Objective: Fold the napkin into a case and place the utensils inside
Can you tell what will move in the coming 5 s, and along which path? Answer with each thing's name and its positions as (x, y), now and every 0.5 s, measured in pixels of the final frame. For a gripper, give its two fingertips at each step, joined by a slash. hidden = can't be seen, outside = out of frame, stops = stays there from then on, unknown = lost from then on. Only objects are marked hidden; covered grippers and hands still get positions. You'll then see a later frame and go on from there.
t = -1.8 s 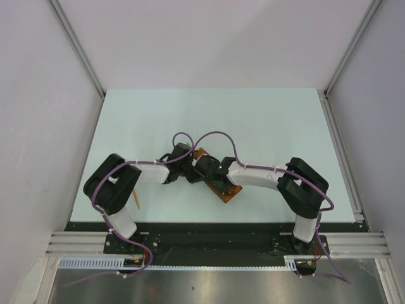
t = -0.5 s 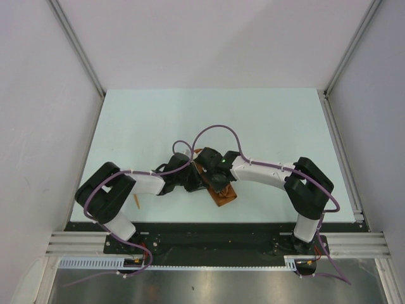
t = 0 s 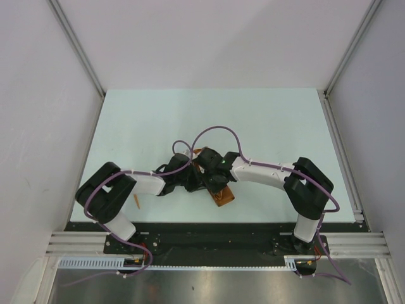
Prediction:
robot's left gripper: (209, 186)/(209, 186) (202, 186)/(202, 186) (202, 164)/(202, 164) (204, 169)/(204, 169) (204, 169)/(204, 169) (202, 169)/(202, 169) (198, 153)/(201, 152) (194, 149)/(198, 148) (194, 152)/(197, 152) (204, 161)/(205, 160) (215, 169)/(215, 169)
robot's right gripper: (213, 193)/(213, 193) (213, 196)/(213, 196) (213, 196)/(213, 196) (212, 196)/(215, 194) (217, 173)/(222, 173) (216, 195)/(216, 195) (214, 188)/(214, 188) (208, 161)/(210, 162) (213, 180)/(214, 181) (216, 190)/(218, 190) (219, 193)/(219, 193)

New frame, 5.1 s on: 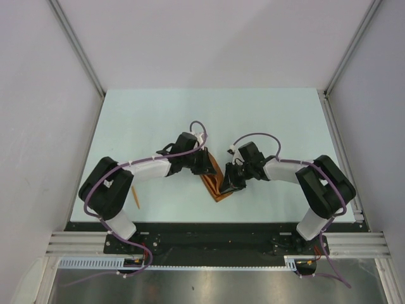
robot's left gripper: (215, 173)/(216, 172) (208, 168)/(211, 167) (196, 147)/(198, 147) (190, 151)/(193, 150) (191, 152)/(194, 152) (193, 151)/(193, 151) (194, 150)/(194, 150) (194, 152)/(194, 152) (192, 151)/(192, 151) (192, 149)/(196, 148) (205, 155)/(205, 155)
robot's right gripper: (219, 192)/(221, 192) (215, 162)/(219, 163) (205, 155)/(207, 155) (200, 153)/(200, 153) (198, 155)/(198, 155) (196, 155)/(196, 155) (192, 155)/(192, 155) (200, 154)/(200, 154) (191, 158)/(191, 158) (195, 155)/(195, 155) (212, 163)/(213, 164)

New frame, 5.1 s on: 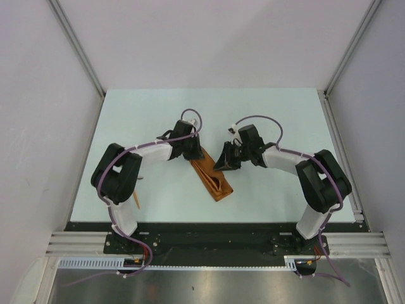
orange-brown cloth napkin: (210, 174) (210, 174) (209, 174) (209, 174) (209, 173) (209, 172) (208, 169) (223, 170) (224, 169) (226, 163) (229, 150)
robot's left gripper: (204, 158)/(204, 158) (203, 160)/(203, 160) (176, 135)/(181, 133) (148, 152)/(154, 148) (149, 156)/(155, 153) (150, 156)/(156, 153) (163, 155)/(168, 153) (187, 161)/(192, 160) (203, 148)/(206, 147) (193, 152)/(197, 151) (180, 154)/(184, 153)
robot's right gripper: (213, 169)/(215, 169) (216, 191)/(218, 191) (199, 174)/(213, 166) (198, 184)/(211, 174) (203, 178)/(206, 176) (203, 174)/(203, 174) (211, 170)/(211, 170) (230, 166)/(233, 170) (221, 170)/(225, 169) (224, 198)/(224, 198) (243, 169)/(244, 169)

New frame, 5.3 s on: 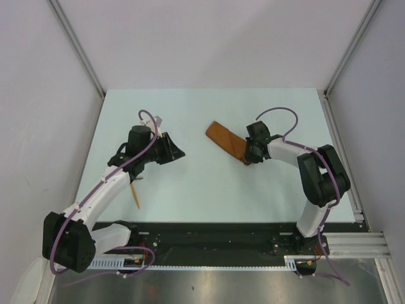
silver metal fork: (128, 180) (128, 180) (128, 180) (128, 180) (128, 180) (128, 180) (127, 179) (164, 160) hidden hidden hidden
robot's left gripper: (180, 155)/(184, 154) (168, 153)/(172, 151) (163, 155)/(168, 152) (145, 167)/(153, 161) (124, 179)/(130, 171) (117, 188)/(119, 176) (124, 182)/(124, 182) (156, 141)/(156, 141) (207, 155)/(207, 155) (209, 160)/(209, 160) (209, 162)/(209, 162)
robot's right gripper: (247, 161)/(247, 161) (241, 172)/(242, 172) (237, 167)/(242, 166) (233, 168)/(233, 168) (242, 159)/(246, 159) (217, 171)/(228, 168) (224, 171)/(235, 167) (223, 150)/(237, 149) (225, 139)/(233, 138) (220, 146)/(225, 143) (217, 151)/(218, 151)

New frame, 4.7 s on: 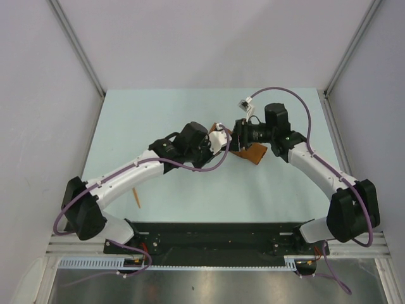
silver metal fork: hidden (213, 152) (238, 144) (253, 140) (251, 143) (248, 142) (242, 138) (239, 139) stops
orange plastic spoon: (133, 187) (133, 187) (133, 187) hidden hidden (132, 187) (132, 187) (132, 187) (133, 187) (133, 187) (141, 181)
robot's left gripper: (210, 161)/(210, 161) (207, 156)/(210, 161) (206, 125)/(206, 125) (223, 129)/(223, 129) (222, 125)/(222, 125) (219, 127)/(219, 127) (219, 128)/(219, 128) (219, 128)/(220, 128) (181, 125)/(192, 120) (127, 195)/(137, 189) (133, 184)/(133, 184)
robot's right gripper: (218, 148)/(222, 146) (221, 148)/(221, 148) (257, 145)/(257, 145) (270, 143)/(270, 143) (265, 145)/(265, 145) (260, 144)/(260, 144) (252, 140)/(252, 140) (246, 139)/(248, 142) (247, 126)/(262, 134) (231, 151)/(249, 152) (231, 152)/(250, 152)

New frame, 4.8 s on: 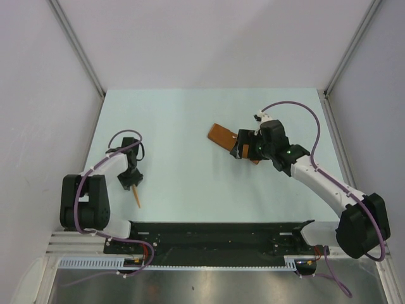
orange plastic spoon: (133, 187) (160, 169) (180, 159) (191, 157) (218, 156) (249, 151) (255, 149) (252, 147) (251, 147) (249, 146) (241, 144)
robot's left gripper: (129, 189)/(135, 186) (147, 174)/(147, 174) (189, 158)/(189, 158) (198, 164)/(198, 164) (192, 139)/(202, 142) (219, 136)/(219, 136) (221, 127)/(221, 127) (217, 132)/(217, 132) stops
robot's right gripper: (231, 152)/(250, 153) (228, 148)/(244, 149) (208, 145)/(219, 144) (206, 152)/(208, 151) (233, 157)/(233, 157) (272, 154)/(272, 154) (274, 151)/(274, 151) (267, 150)/(267, 150) (273, 149)/(273, 149) (266, 149)/(266, 149) (256, 148)/(256, 148)

